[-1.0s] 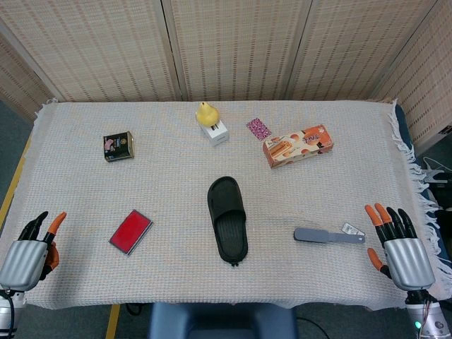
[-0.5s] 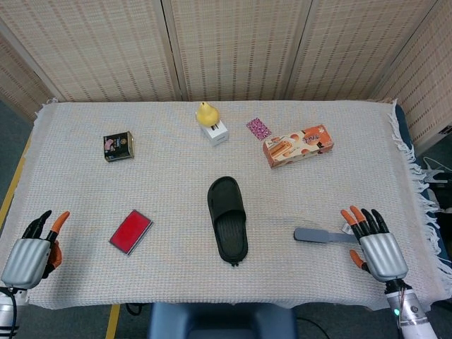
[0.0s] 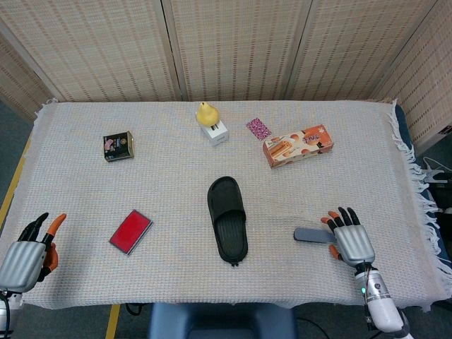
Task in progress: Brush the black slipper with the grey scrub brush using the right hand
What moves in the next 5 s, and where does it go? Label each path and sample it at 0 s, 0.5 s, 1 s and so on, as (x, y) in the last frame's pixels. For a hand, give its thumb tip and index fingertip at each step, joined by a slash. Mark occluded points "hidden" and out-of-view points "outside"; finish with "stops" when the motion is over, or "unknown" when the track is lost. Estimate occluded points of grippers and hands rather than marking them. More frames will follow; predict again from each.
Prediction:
grey scrub brush: (328, 237) (328, 238) (327, 237) (325, 230) (319, 216) (295, 202) (271, 194) (252, 194) (249, 194) (262, 193) (249, 194)
left robot hand: (53, 244)/(64, 215) (54, 245)/(66, 215) (54, 245)/(66, 215) (54, 245)/(65, 216) (55, 245)/(67, 216) (52, 244)/(64, 214) (49, 242)/(60, 213) stops
right robot hand: (331, 246)/(323, 220) (324, 246)/(319, 226) (319, 244)/(316, 225) (316, 236)/(314, 218) (310, 224)/(306, 207) (288, 210)/(282, 195) (265, 202)/(261, 188) (246, 201)/(242, 187) (242, 203)/(239, 189) (256, 201)/(252, 187) (244, 203)/(240, 189)

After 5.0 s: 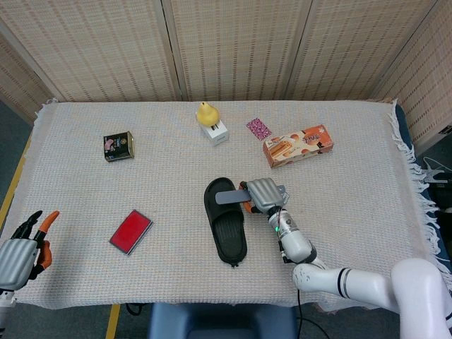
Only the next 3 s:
grey scrub brush: (249, 194) (268, 194) (254, 196) (269, 200) (300, 207) (304, 217) (306, 217)
left robot hand: (47, 242)/(58, 212) (49, 242)/(61, 213) (47, 242)/(58, 212) (48, 243)/(60, 213) (53, 243)/(65, 214) (55, 245)/(67, 216) (56, 246)/(69, 217)
right robot hand: (244, 203)/(240, 189) (261, 202)/(258, 188) (248, 204)/(244, 190) (262, 209)/(259, 195) (293, 215)/(288, 201) (296, 224)/(293, 209) (308, 228)/(296, 194)

